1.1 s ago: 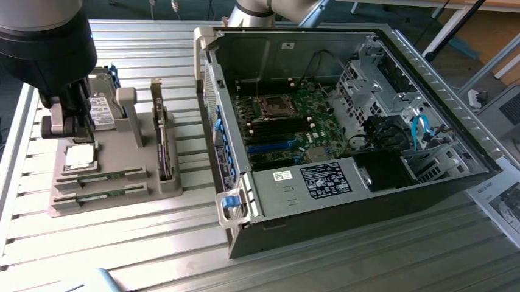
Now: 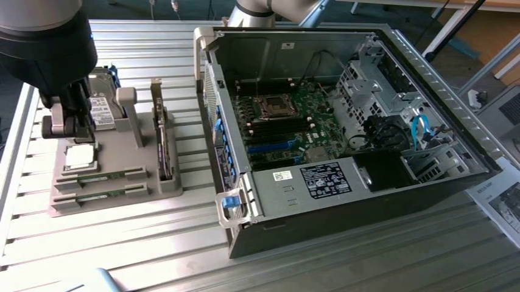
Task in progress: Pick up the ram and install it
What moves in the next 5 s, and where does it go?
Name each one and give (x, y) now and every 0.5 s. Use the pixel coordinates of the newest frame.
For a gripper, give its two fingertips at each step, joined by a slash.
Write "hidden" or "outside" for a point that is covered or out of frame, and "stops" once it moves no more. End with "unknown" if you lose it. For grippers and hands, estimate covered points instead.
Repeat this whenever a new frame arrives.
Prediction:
black robot gripper: (84, 141)/(87, 127) (86, 141)/(88, 127) (87, 141)/(90, 127) (88, 141)/(90, 127) (89, 142)/(91, 127) (91, 145)/(92, 131) (92, 148)/(94, 134) (94, 152)/(95, 137) (96, 155)/(97, 140) stops

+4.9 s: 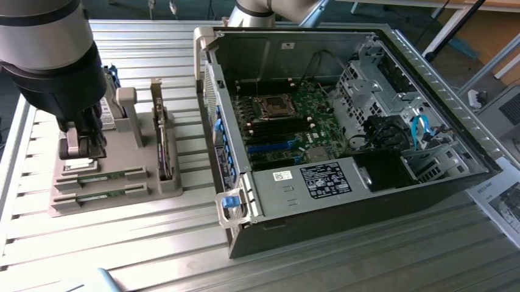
black robot gripper: (97, 156)/(98, 141) (97, 156)/(98, 141) (97, 156)/(98, 141) (94, 157)/(95, 142) (92, 158)/(93, 143) (90, 162)/(92, 147) (89, 164)/(91, 150) (90, 166)/(91, 151) (91, 170)/(93, 155) (94, 176)/(95, 162) (95, 179)/(96, 164)

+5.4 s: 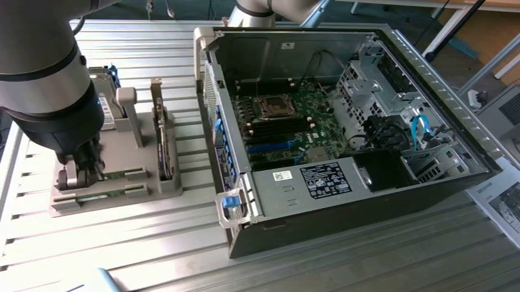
black robot gripper: (96, 180)/(97, 165) (97, 183)/(98, 169) (99, 186)/(99, 172) (100, 189)/(100, 175) (102, 192)/(102, 178) (103, 194)/(103, 181) stops

